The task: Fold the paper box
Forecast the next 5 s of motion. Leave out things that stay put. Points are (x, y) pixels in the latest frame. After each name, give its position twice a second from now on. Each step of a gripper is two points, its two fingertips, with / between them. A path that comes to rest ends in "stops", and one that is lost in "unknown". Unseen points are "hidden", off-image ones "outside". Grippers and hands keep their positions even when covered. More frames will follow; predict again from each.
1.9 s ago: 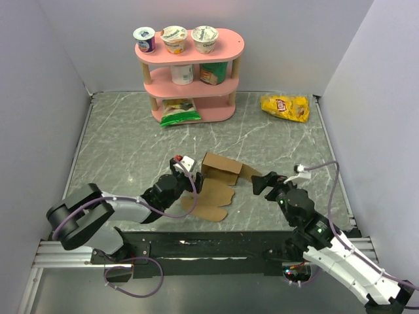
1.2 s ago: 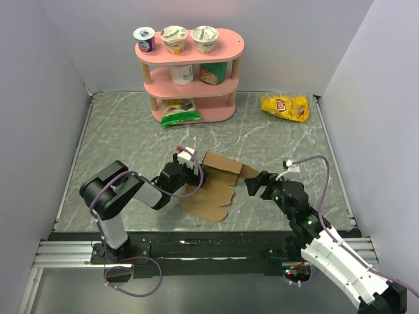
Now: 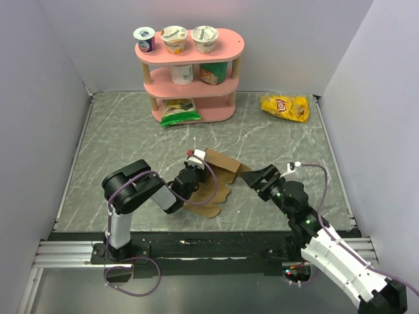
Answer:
robot's left gripper: (202, 161)/(208, 163) (193, 161)/(209, 167) (190, 161)/(206, 168) (190, 162)/(206, 169) (190, 162)/(204, 166) (191, 163)/(204, 166) (192, 161)/(205, 165) (199, 157)/(205, 158) (199, 156)/(201, 157) (197, 157)/(199, 157) (196, 156)/(198, 156)
robot's right gripper: (241, 173)/(250, 183) (233, 169)/(240, 182) (227, 159)/(232, 168) (227, 161)/(228, 164) (226, 161)/(227, 163) (226, 161)/(227, 163) (226, 161)/(227, 163) (227, 160)/(227, 162) (227, 160)/(227, 161) stops

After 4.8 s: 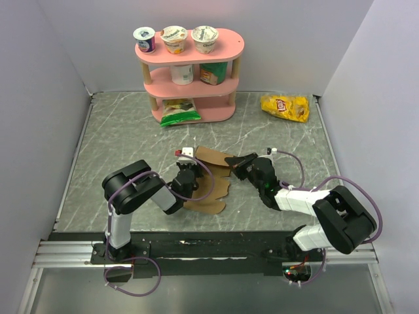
brown cardboard box: (208, 179) (208, 179) (208, 180) (208, 181) (205, 188) (202, 192) (202, 194) (201, 192) stops
robot's left gripper: (196, 156)/(198, 156) (195, 156)/(197, 156) (196, 157)/(197, 157) (197, 154)/(200, 155) (195, 166)/(199, 167) (191, 168)/(194, 170) (188, 169)/(191, 171) (186, 168)/(193, 171) (179, 169)/(196, 176) (186, 166)/(198, 171) (192, 167)/(196, 168)
robot's right gripper: (227, 159)/(227, 159) (226, 159)/(226, 159) (227, 159)/(227, 159) (226, 156)/(233, 166) (243, 162)/(256, 168) (224, 169)/(237, 175) (218, 171)/(228, 178) (216, 172)/(227, 179) (215, 170)/(226, 177) (214, 168)/(225, 174) (215, 171)/(227, 177)

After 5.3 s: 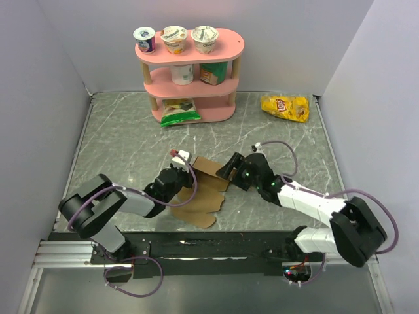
brown cardboard box: (204, 190) (209, 192) (209, 194) (207, 195) (208, 195) (210, 193) (211, 192) (214, 192) (214, 192) (210, 187) (206, 186)
robot's left gripper: (195, 168)/(197, 169) (197, 175)/(199, 176) (194, 179)/(195, 180) (194, 180)/(196, 180) (194, 180)/(196, 180) (193, 180)/(195, 180) (186, 179)/(202, 183) (188, 182)/(204, 186) (199, 177)/(205, 177) (198, 171)/(198, 171) (191, 169)/(192, 169)
robot's right gripper: (217, 172)/(231, 180) (233, 168)/(249, 175) (218, 173)/(233, 178) (213, 173)/(228, 179) (210, 171)/(222, 176) (213, 169)/(215, 171) (212, 167)/(212, 167) (215, 167)/(215, 167) (216, 168)/(217, 168) (226, 165)/(239, 172) (230, 182)/(237, 185)

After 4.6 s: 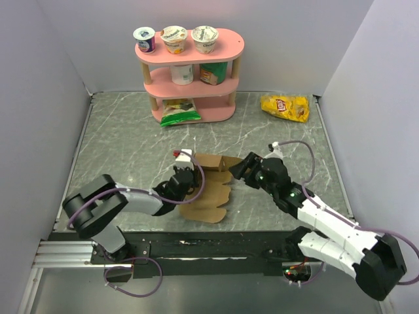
brown cardboard box: (209, 186) (206, 186) (204, 186) (203, 186) (201, 186) (199, 185) (199, 183) (199, 184) (195, 184) (191, 185) (188, 186)
robot's left gripper: (196, 169)/(196, 169) (191, 169)/(192, 169) (191, 169)/(192, 169) (191, 169)/(192, 169) (189, 169)/(190, 169) (187, 167)/(187, 168) (184, 167)/(185, 167) (184, 167)/(185, 167) (184, 167)/(185, 167) (180, 166)/(181, 166) (180, 166)/(181, 166)
robot's right gripper: (230, 168)/(242, 174) (229, 183)/(236, 185) (224, 178)/(228, 179) (218, 177)/(221, 178) (215, 177)/(217, 178) (218, 183)/(232, 185) (241, 151)/(256, 154) (235, 158)/(247, 162) (214, 168)/(224, 174) (207, 167)/(220, 172) (200, 176)/(214, 177)

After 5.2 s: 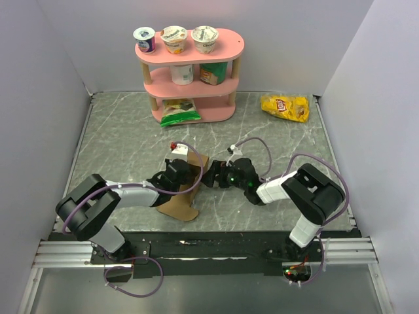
brown cardboard box: (187, 186) (190, 187) (197, 188) (199, 189) (199, 189) (201, 189) (202, 191) (199, 190) (198, 186) (196, 187) (194, 187)
robot's left gripper: (180, 166)/(181, 167) (185, 168)/(185, 168) (189, 170)/(190, 171) (189, 171)/(190, 171) (188, 171)/(189, 171) (188, 171)/(189, 172) (189, 173)/(190, 173) (187, 172)/(188, 172) (184, 169)/(184, 169) stops
robot's right gripper: (199, 178)/(214, 178) (196, 187)/(211, 183) (200, 182)/(217, 178) (209, 181)/(228, 178) (222, 184)/(237, 184) (235, 186)/(235, 186) (233, 177)/(233, 177) (225, 173)/(241, 176) (244, 147)/(264, 151) (233, 173)/(250, 174) (216, 179)/(232, 175)

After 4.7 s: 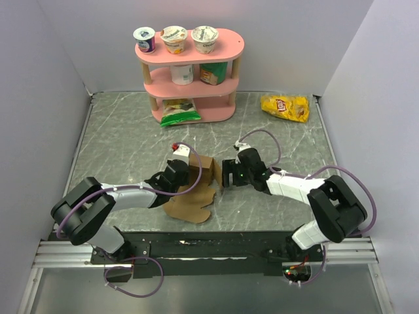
brown cardboard box: (196, 187) (193, 187) (189, 188) (187, 187) (190, 187) (193, 187) (194, 185) (196, 184) (197, 183) (198, 184) (202, 182)
robot's left gripper: (184, 169)/(184, 169) (184, 169)/(184, 169) (182, 169)/(183, 169) (181, 168)/(182, 168) (183, 169)/(183, 169) (184, 169)/(185, 169) (185, 170)/(186, 170) (176, 166)/(192, 169) (182, 182)/(194, 186) (197, 191)/(210, 195) (206, 189)/(215, 192)
robot's right gripper: (221, 180)/(238, 178) (211, 181)/(227, 177) (203, 183)/(221, 179) (200, 182)/(217, 177) (192, 184)/(207, 175) (196, 178)/(212, 171) (206, 169)/(213, 169) (210, 171)/(214, 170) (212, 169)/(216, 168) (211, 169)/(215, 169) (211, 171)/(223, 169)

